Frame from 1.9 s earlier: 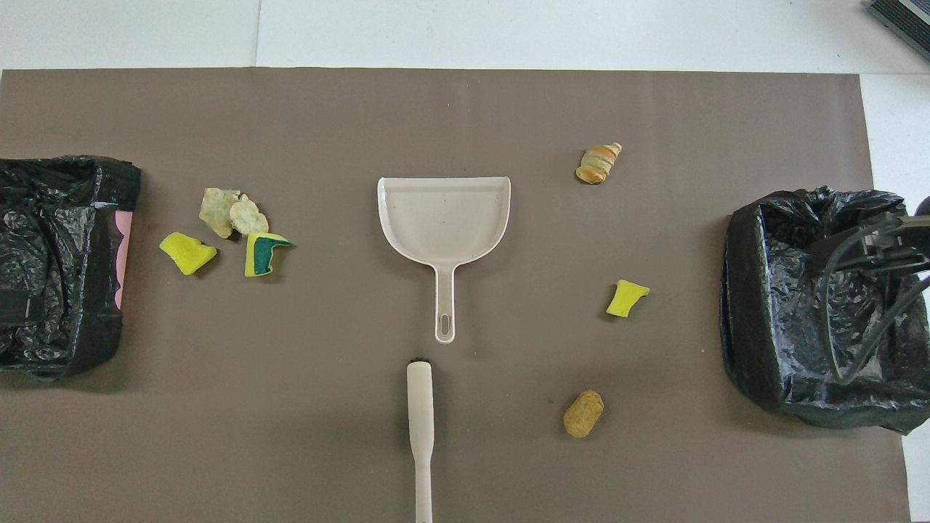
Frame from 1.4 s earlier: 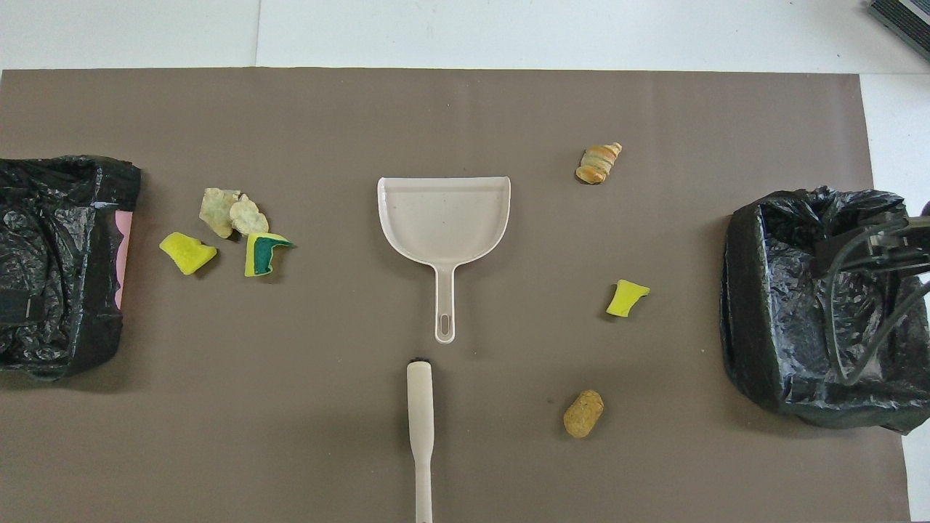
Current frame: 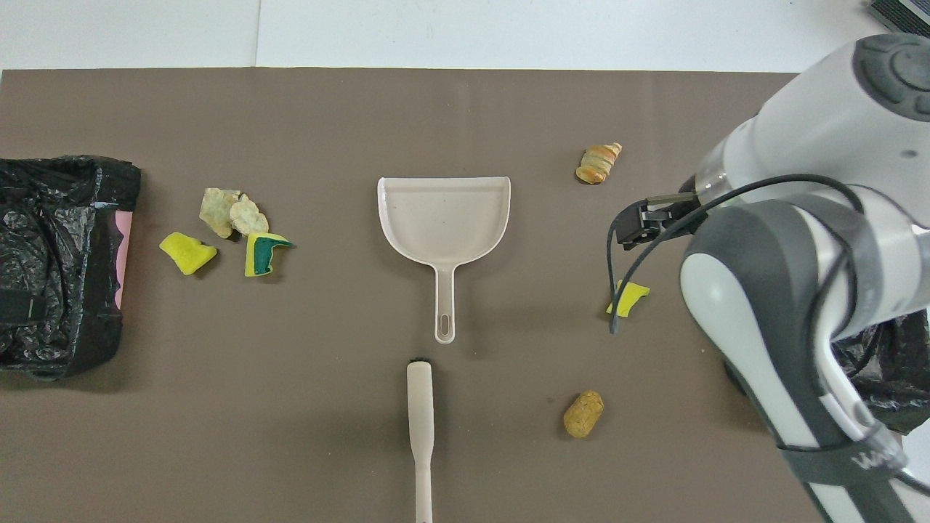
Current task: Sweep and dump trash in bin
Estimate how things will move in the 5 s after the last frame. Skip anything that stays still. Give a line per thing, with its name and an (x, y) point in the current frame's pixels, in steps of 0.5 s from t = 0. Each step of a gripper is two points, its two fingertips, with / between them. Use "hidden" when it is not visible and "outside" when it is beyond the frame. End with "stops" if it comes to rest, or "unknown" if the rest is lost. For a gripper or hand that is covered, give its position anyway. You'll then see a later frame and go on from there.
beige dustpan: (445, 232) (445, 232) (445, 232) (445, 233) (453, 231) (478, 219) (506, 218) (511, 243) (512, 267) (529, 272) (530, 283)
robot's left gripper: (33, 309)/outside (58, 314)/outside (136, 318)/(50, 316) (132, 321)/(45, 319) (132, 321)/(45, 319) (142, 327)/(57, 324) (204, 349)/(122, 343) (323, 380)/(250, 376) (374, 422)/(308, 421) (429, 470)/(370, 467) (452, 490)/(395, 486)
robot's right gripper: (654, 235)/(590, 237) (536, 254)/(478, 252) (480, 289)/(424, 287) (473, 299)/(432, 298) (463, 299)/(445, 299) (524, 282)/(505, 285) (564, 287)/(547, 296) (577, 288)/(566, 303) (605, 275)/(602, 293) (617, 270)/(618, 287) (613, 277)/(614, 295)

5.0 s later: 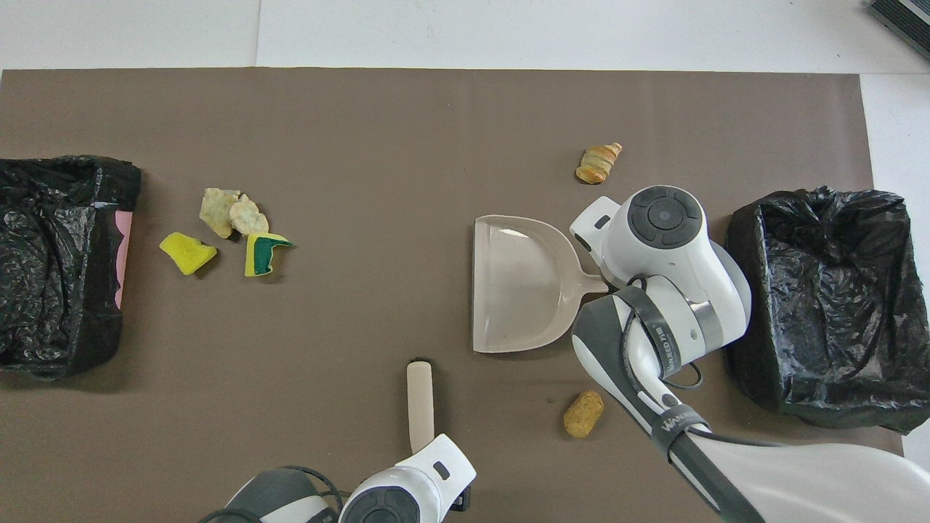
beige dustpan: (530, 283) (529, 286) (529, 295) (525, 306) (507, 314) (478, 317) (456, 316) stops
beige hand brush: (421, 447) (421, 447) (421, 448) (415, 446) (389, 430) (300, 370) (179, 287) (157, 265) (151, 251) (189, 258) (249, 278)
yellow sponge piece: (187, 253) (187, 253) (187, 253) (187, 253) (187, 253) (187, 253) (187, 253) (187, 253) (190, 253) (212, 259) (265, 279)
yellow and green sponge piece: (264, 253) (264, 253) (264, 253) (264, 253) (264, 253) (264, 253) (264, 253) (264, 253) (264, 253) (276, 263) (314, 294)
pale bread chunk: (218, 211) (218, 211) (218, 211) (218, 211) (218, 211) (218, 211) (218, 211) (218, 211) (218, 211) (238, 216) (299, 239)
pale pastry piece: (248, 216) (248, 216) (248, 216) (248, 216) (248, 216) (248, 216) (248, 216) (248, 216) (248, 216) (265, 226) (319, 259)
robot's left gripper: (452, 490)/(395, 486) (450, 490)/(394, 486) (429, 488)/(413, 488) (421, 491)/(405, 490) (378, 451)/(362, 451) (267, 390)/(249, 389) (161, 313)/(142, 313) (128, 299)/(110, 297) (143, 286)/(126, 284) (189, 291)/(174, 288) (259, 321)/(245, 315)
robot's right gripper: (613, 277)/(614, 295) (613, 277)/(614, 294) (607, 279)/(610, 297) (602, 284)/(606, 301) (570, 296)/(572, 314) (535, 306)/(536, 325) stops

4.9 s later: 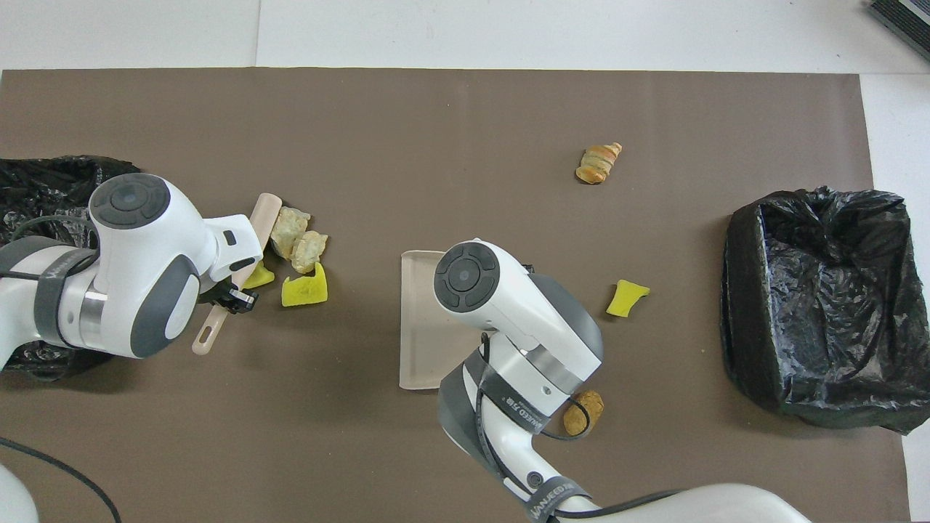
beige hand brush: (238, 270) (277, 298) (346, 337) (341, 338) (316, 332) (328, 380) (357, 388) (383, 388) (383, 386) (330, 381) (294, 369)
yellow sponge piece: (253, 272) (295, 298) (373, 339) (393, 347) (394, 347) (394, 347) (397, 348) (414, 352) (423, 354) (416, 366) (422, 361)
yellow and green sponge piece: (305, 288) (338, 311) (426, 348) (446, 354) (446, 354) (445, 353) (447, 353) (456, 354) (461, 352) (455, 357) (462, 350)
pale bread chunk: (288, 231) (329, 259) (393, 295) (414, 305) (416, 305) (416, 304) (417, 304) (426, 303) (429, 303) (417, 315) (423, 309)
pale pastry piece: (308, 251) (348, 279) (411, 322) (431, 330) (433, 330) (432, 330) (434, 330) (446, 329) (450, 328) (442, 334) (449, 328)
robot's left gripper: (241, 310)/(227, 305) (292, 349)/(278, 343) (346, 376)/(333, 371) (347, 380)/(333, 376) (302, 383)/(286, 381) (339, 428)/(323, 428) (377, 419)/(362, 418) (398, 422)/(384, 420) (388, 436)/(373, 436) (332, 417)/(314, 419) (278, 391)/(259, 394)
robot's right gripper: (536, 309)/(536, 327) (536, 309)/(535, 328) (536, 309)/(536, 328) (536, 310)/(536, 328) (536, 310)/(536, 328) (535, 309)/(535, 327) (534, 309)/(534, 327) (534, 309)/(534, 327) (527, 313)/(527, 331) (523, 311)/(525, 329) (547, 287)/(549, 306)

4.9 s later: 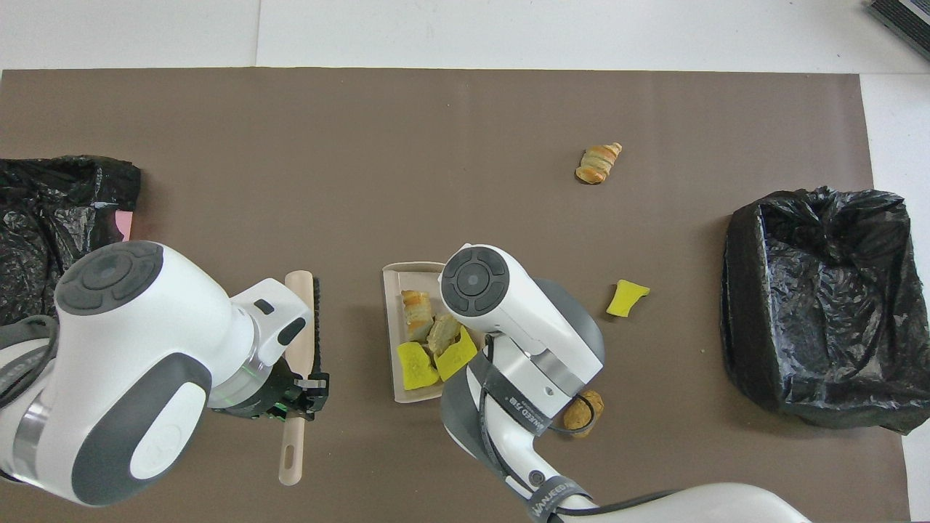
beige dustpan: (446, 330) (486, 288) (644, 247) (751, 257) (762, 260) (854, 288) (876, 295) (904, 312) (920, 311) (917, 309) (894, 312)
beige hand brush: (298, 372) (265, 346) (352, 360) (422, 406) (427, 408) (437, 415) stops
yellow sponge piece: (417, 366) (459, 326) (613, 286) (723, 294) (735, 299) (835, 325) (823, 337) (812, 350) (812, 361) stops
yellow and green sponge piece: (456, 354) (501, 319) (659, 283) (769, 292) (781, 295) (884, 318) (875, 315) (889, 334) (894, 335) (881, 336) hidden
pale bread chunk: (417, 315) (461, 270) (617, 228) (726, 235) (738, 238) (833, 266) (805, 269) (794, 270) stops
pale pastry piece: (443, 333) (488, 293) (642, 255) (749, 264) (761, 267) (863, 291) (850, 287) (823, 302) (827, 309) stops
robot's left gripper: (281, 394)/(263, 397) (298, 376)/(280, 378) (371, 402)/(353, 404) (439, 443)/(423, 444) (455, 452)/(439, 454) (455, 449)/(440, 451) (454, 448)/(439, 451) (464, 435)/(419, 445) (441, 391)/(386, 406) (396, 341)/(338, 357) (321, 306)/(259, 317)
robot's right gripper: (540, 293)/(542, 312) (630, 252)/(631, 271) (742, 239)/(745, 258) (849, 246)/(854, 266) outside outside outside outside outside outside outside

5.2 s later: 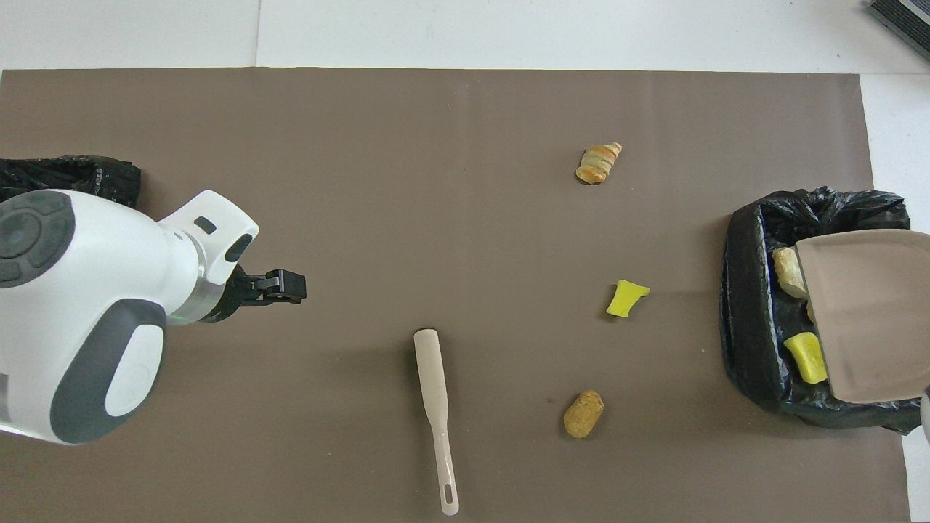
beige dustpan: (883, 314) (782, 298) (684, 276) (619, 262) (565, 246) (505, 238) (456, 235) (441, 235) stops
robot's left gripper: (288, 292)/(224, 302) (191, 278)/(120, 282) (118, 284)/(34, 277) (116, 274)/(33, 268) (119, 259)/(36, 256) (119, 259)/(35, 255) (118, 259)/(34, 256) (119, 260)/(35, 256) (119, 259)/(35, 256) (126, 232)/(44, 228) (187, 182)/(112, 181)
robot's right gripper: outside (893, 279)/(895, 303) (765, 298)/(759, 318) (669, 312)/(656, 327) (583, 311)/(565, 319) (524, 310)/(504, 313) (467, 302)/(448, 301) (450, 302)/(432, 301) (466, 296)/(415, 294) (472, 355)/(414, 359) (471, 430)/(412, 438)

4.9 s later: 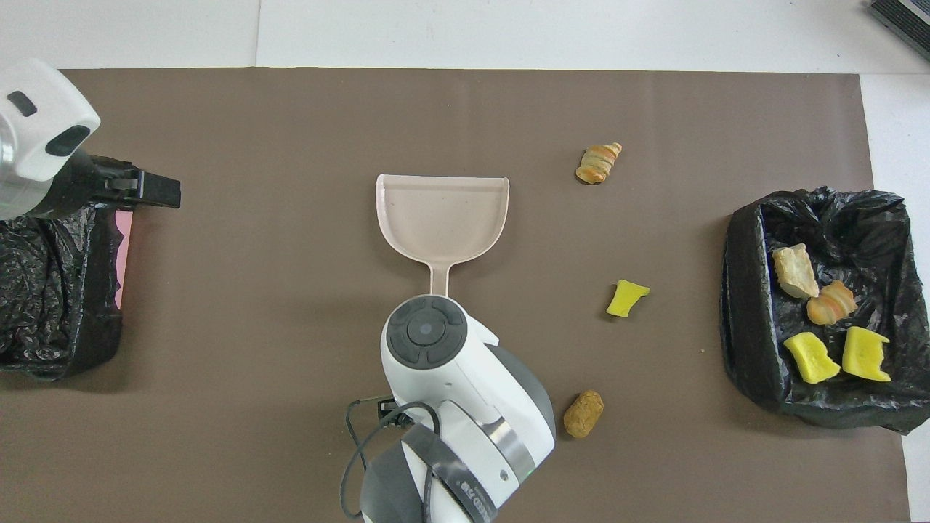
beige hand brush: (437, 418) (437, 418) (437, 418) (435, 418) (444, 425) (572, 376) (642, 299) (669, 227) (689, 181) (663, 183) (648, 230)
striped croissant piece: (597, 163) (597, 163) (597, 163) (597, 163) (597, 163) (597, 163) (597, 163) (597, 163) (597, 163) (595, 171) (589, 217)
robot's left gripper: (172, 197)/(95, 194) (237, 172)/(166, 175) (292, 166)/(225, 174) (292, 163)/(225, 171) (314, 171)/(247, 177) (414, 223)/(353, 225) (462, 289)/(406, 284) (465, 308)/(410, 302) (463, 310)/(411, 304) (448, 309)/(429, 307) (433, 309)/(414, 303)
robot's right gripper: (467, 409)/(408, 416) (482, 459)/(428, 470) (467, 459)/(426, 465) (451, 462)/(436, 465) (493, 473)/(477, 474) (583, 423)/(566, 423) (667, 316)/(652, 320) (706, 228)/(692, 236) (700, 189)/(688, 198) (689, 202)/(680, 214) (679, 255)/(671, 267)

